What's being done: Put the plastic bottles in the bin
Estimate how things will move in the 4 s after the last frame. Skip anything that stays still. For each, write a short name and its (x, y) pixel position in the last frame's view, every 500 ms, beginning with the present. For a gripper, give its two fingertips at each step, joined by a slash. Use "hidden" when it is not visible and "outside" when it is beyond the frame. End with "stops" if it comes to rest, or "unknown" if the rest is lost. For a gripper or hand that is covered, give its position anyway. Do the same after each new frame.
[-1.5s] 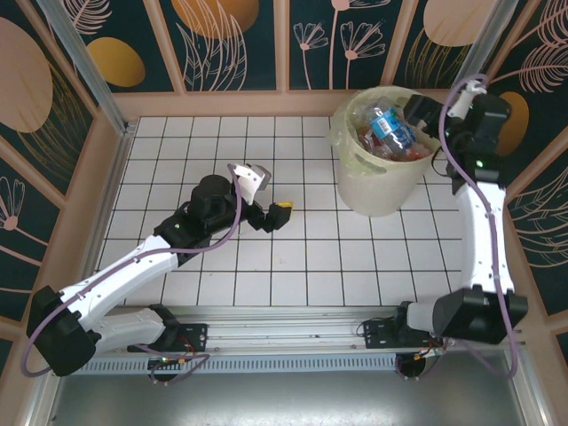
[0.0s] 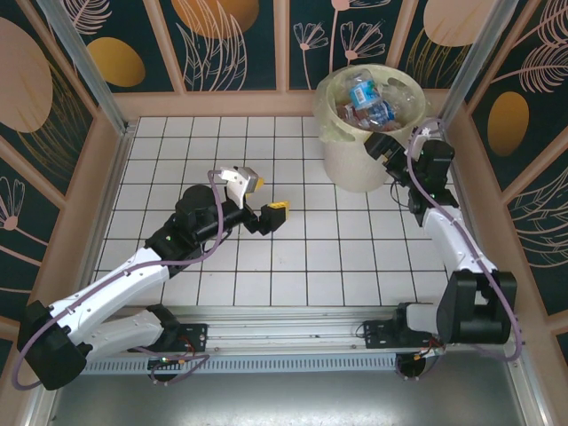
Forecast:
cream bin with plastic liner: (367, 125) (366, 114) stops
clear bottle with light blue label: (365, 94) (362, 83) stops
robot's left gripper: (264, 182)/(288, 203) (259, 180)/(285, 199) (236, 164)/(268, 176) (187, 189)/(222, 189) (155, 201)/(189, 193) (141, 208)/(174, 199) (148, 201)/(180, 195) (150, 194)/(181, 189) (150, 194)/(181, 189)
robot's right gripper: (368, 138)/(384, 152) (368, 124)/(387, 137) (383, 152)/(410, 161) (393, 188)/(422, 198) (389, 191)/(420, 197) (384, 194)/(414, 198) (383, 190)/(413, 194) stops

